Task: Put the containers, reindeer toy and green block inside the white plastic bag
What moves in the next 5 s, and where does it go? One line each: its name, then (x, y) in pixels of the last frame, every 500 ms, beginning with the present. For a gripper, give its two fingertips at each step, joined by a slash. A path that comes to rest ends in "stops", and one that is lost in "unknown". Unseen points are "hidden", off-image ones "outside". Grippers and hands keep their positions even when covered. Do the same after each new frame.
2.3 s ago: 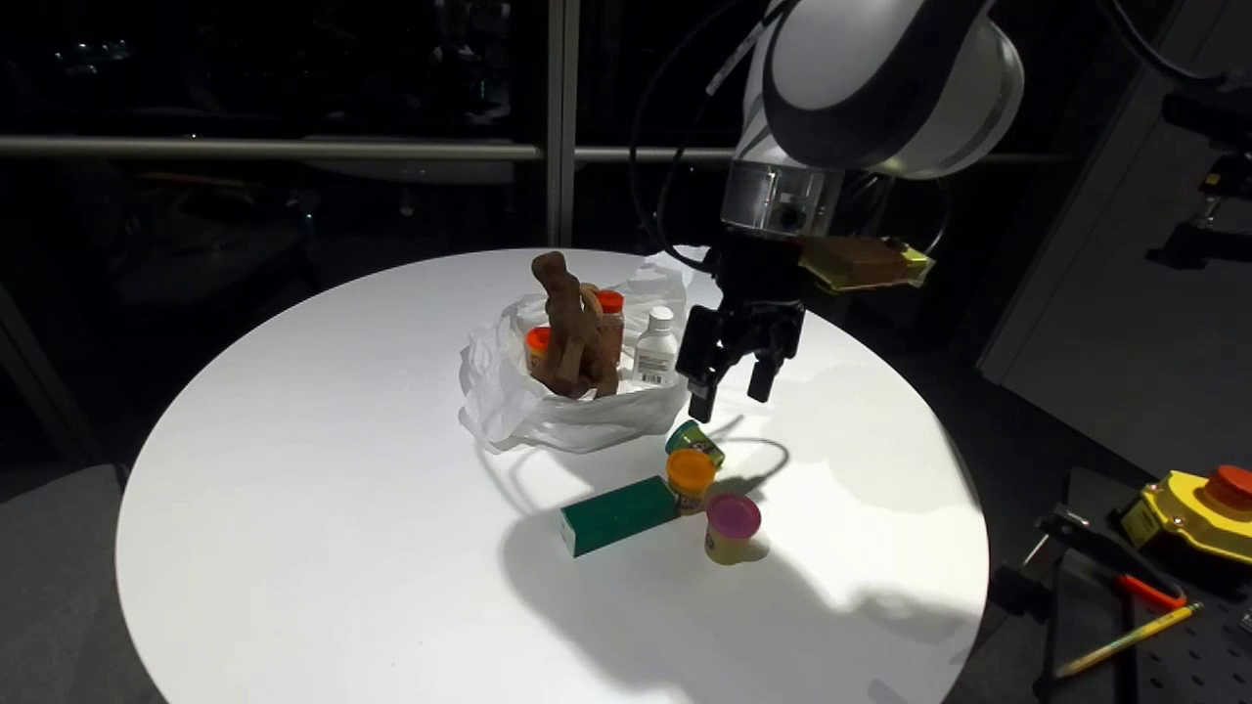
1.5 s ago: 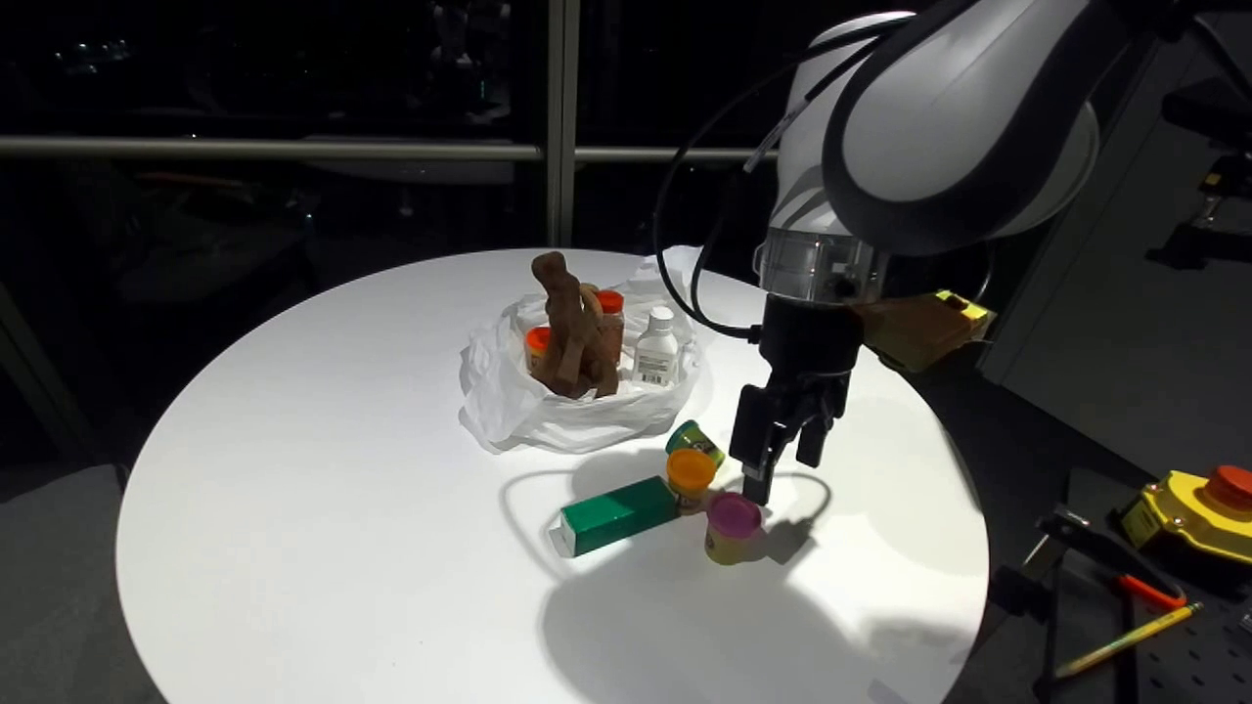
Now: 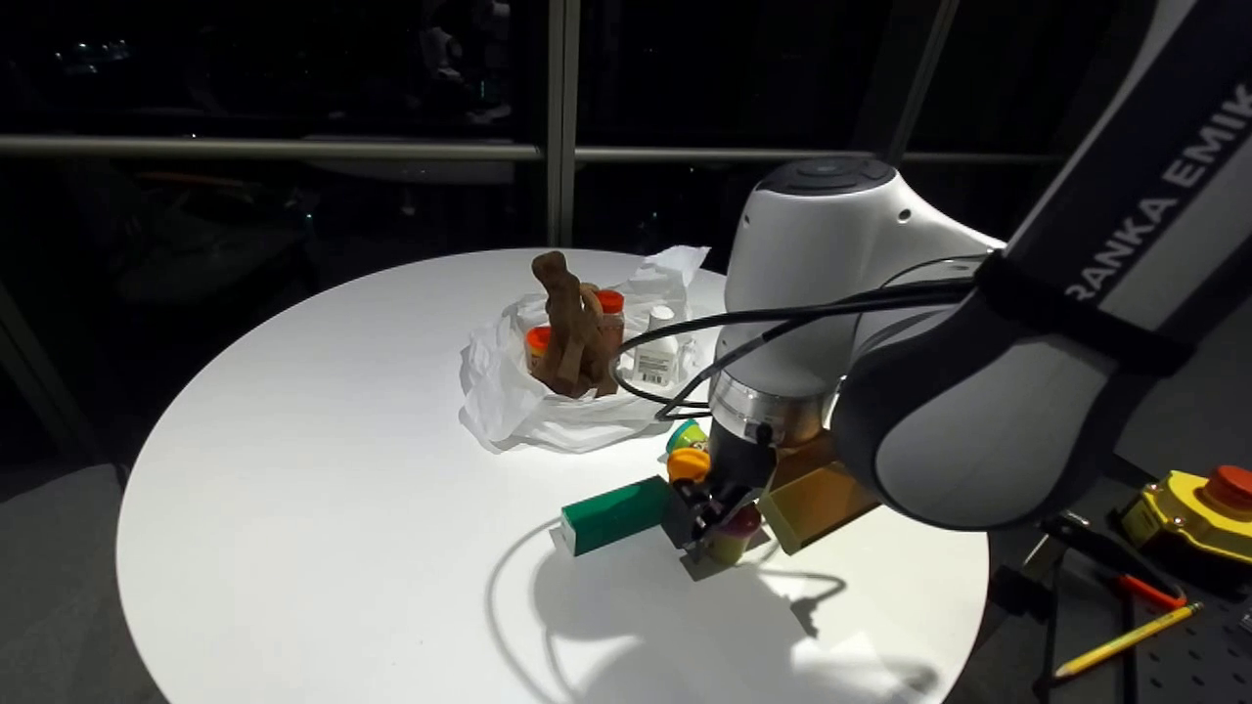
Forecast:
yellow tub with pink lid: (732, 528) (738, 528) (738, 503) (651, 369) (612, 363) (602, 376) stops
gripper: (766, 518)/(696, 556) (751, 525)/(712, 543) (749, 499)/(712, 513) (666, 369)/(627, 372) (613, 367)/(576, 371) (630, 381)/(586, 388) (648, 357)/(580, 368) (720, 337)/(648, 360) (766, 410)/(703, 444) (726, 460)/(666, 500) (706, 460)/(641, 492)

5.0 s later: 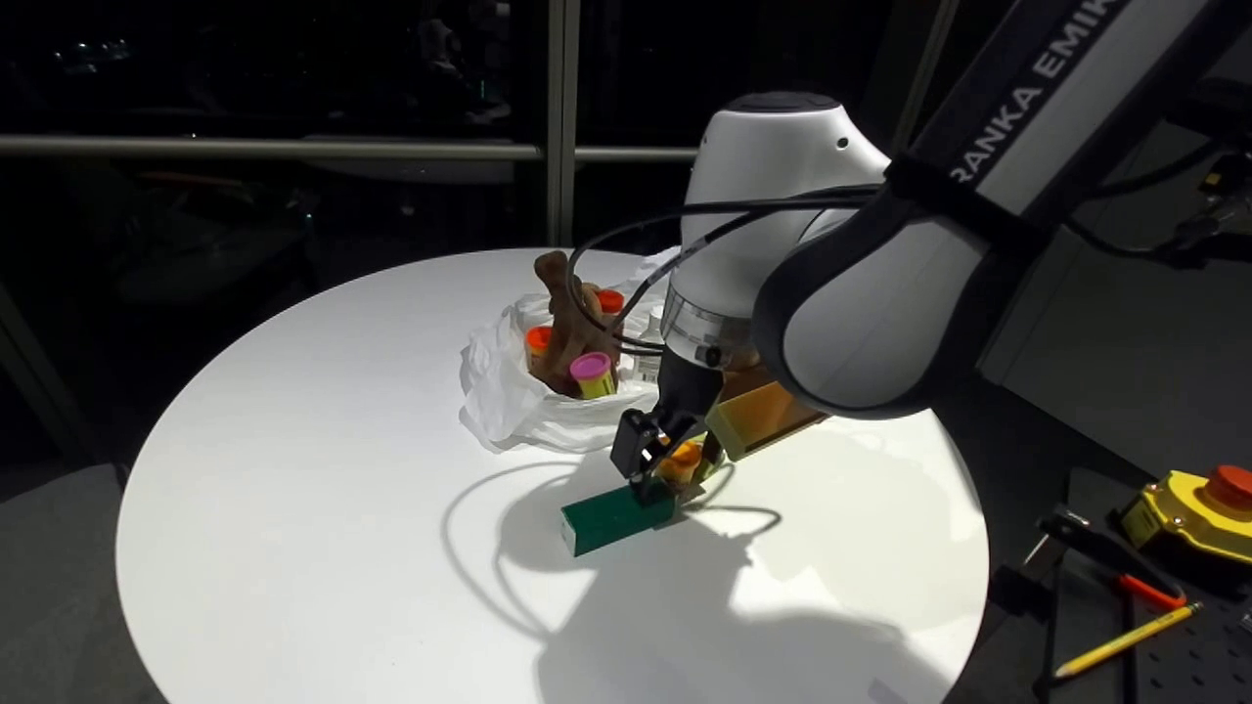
yellow tub with orange lid: (677, 467) (677, 467) (673, 465) (664, 424) (655, 383) (637, 359) (618, 346) (608, 356) (619, 378) (632, 403) (632, 403)
gripper: (706, 460)/(641, 492) (710, 455)/(641, 482) (699, 461)/(642, 477) (689, 461)/(647, 469) (682, 388)/(639, 394) (667, 333)/(625, 335) (635, 351)/(595, 355) (633, 340)/(594, 342) (644, 370)/(590, 374) (655, 326)/(584, 326) (680, 316)/(602, 320)

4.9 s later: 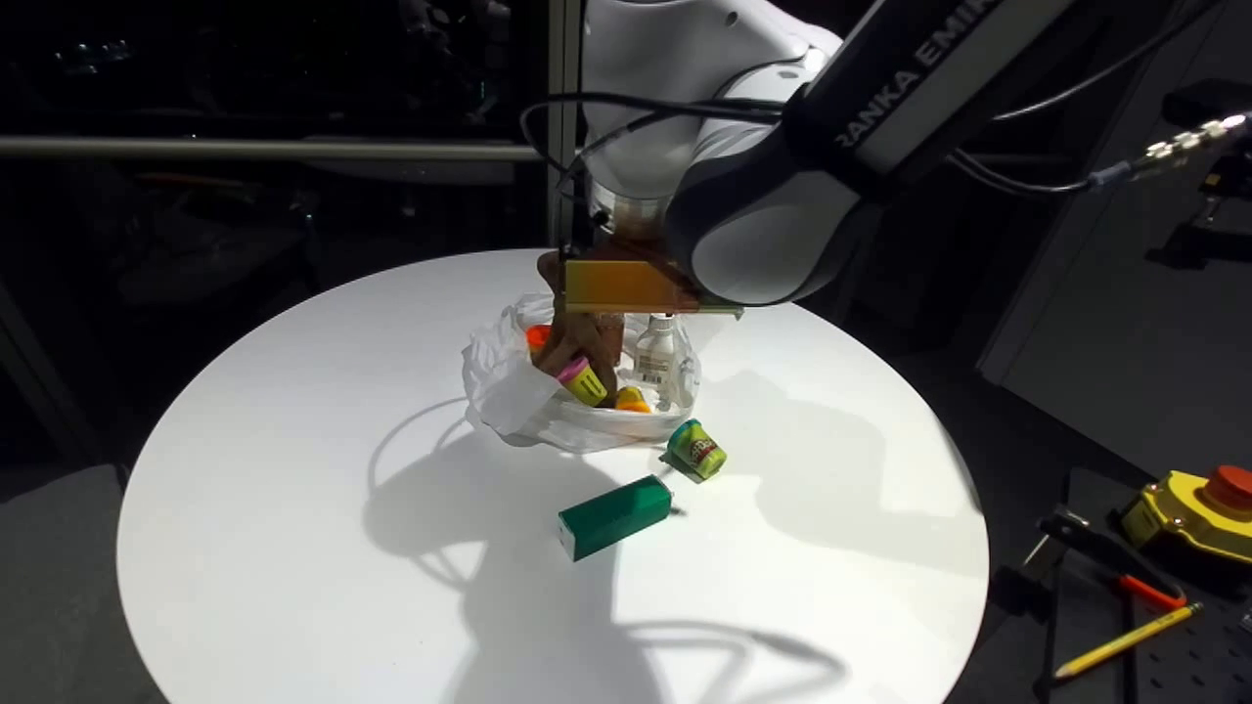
yellow tub with teal lid: (696, 450) (696, 450) (696, 450) (696, 450) (696, 450) (696, 450) (696, 450) (700, 452) (717, 448) (690, 401) (661, 362)
gripper: (665, 308)/(589, 308) (742, 349)/(668, 368) (781, 425)/(722, 462) (781, 431)/(723, 470) (766, 421)/(712, 465) (743, 424)/(691, 468) (731, 432)/(680, 476) (716, 440)/(683, 469) (722, 443)/(700, 463) (726, 402)/(703, 425) (658, 356)/(629, 373)

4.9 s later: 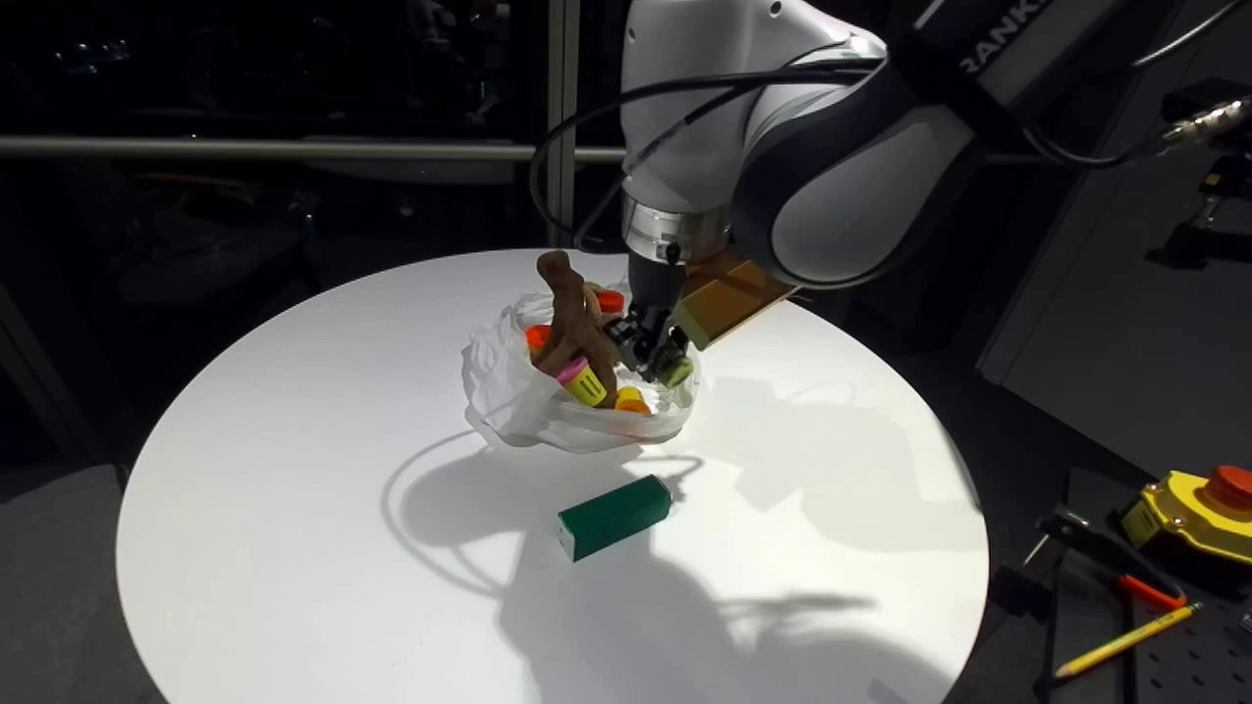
yellow tub with teal lid: (665, 362) (649, 361) (633, 360) (624, 361) (626, 362) hidden hidden hidden hidden hidden hidden
gripper: (675, 358)/(648, 376) (626, 327)/(597, 340) (634, 317)/(600, 335) (642, 298)/(584, 330) (621, 340)/(556, 380) (640, 441)/(569, 501) (676, 477)/(599, 529) (693, 486)/(602, 507) (662, 513)/(568, 502) (645, 533)/(557, 507) (648, 540)/(566, 511)

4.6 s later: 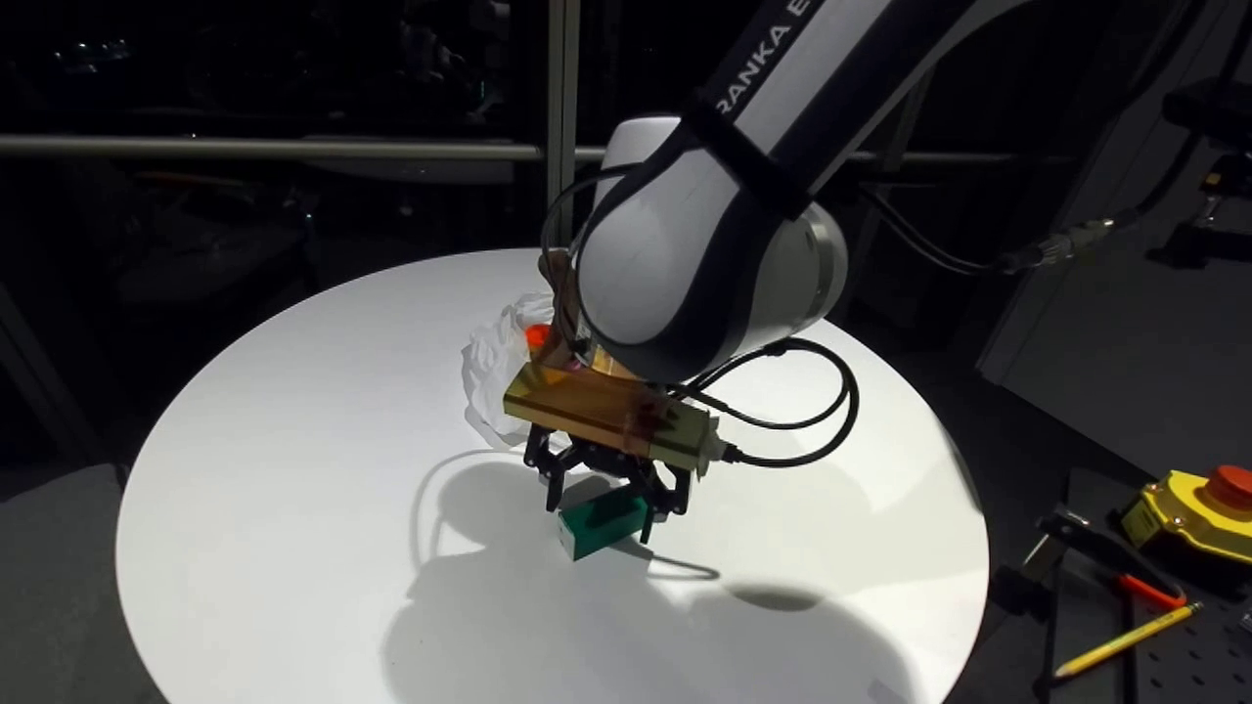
green rectangular block: (614, 516) (613, 521) (613, 526) hidden hidden hidden (622, 358) stops
gripper: (643, 536)/(558, 509) (648, 540)/(569, 512) (627, 536)/(592, 525) (652, 533)/(615, 532) (658, 430)/(624, 430) (658, 337)/(628, 333) (665, 336)/(638, 333) (646, 333)/(596, 325) (630, 302)/(563, 295) (614, 212)/(533, 225) (657, 190)/(575, 216)

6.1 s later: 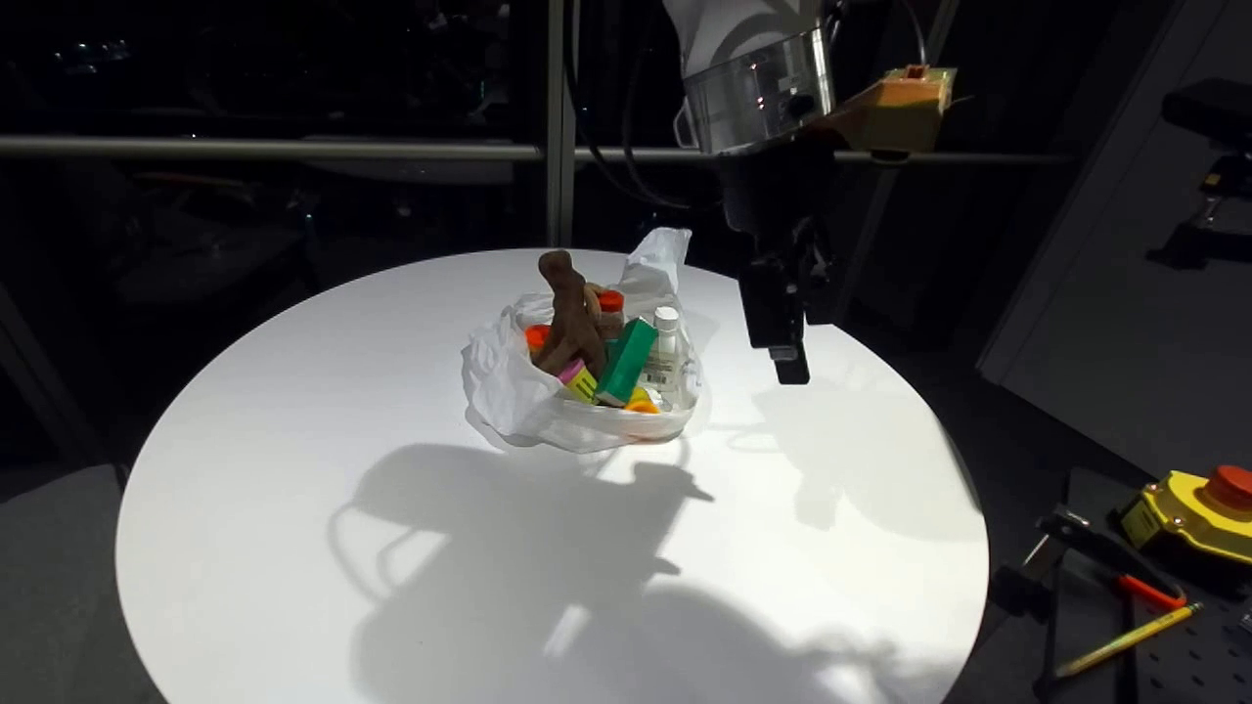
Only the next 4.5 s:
gripper: (821, 321)/(797, 375) (735, 321)/(724, 382) (623, 359)/(599, 422) (523, 424)/(477, 499) (515, 383)/(463, 451) (556, 332)/(506, 388) (585, 330)/(537, 380) (575, 340)/(526, 388) (571, 363)/(529, 403) (552, 382)/(538, 395)

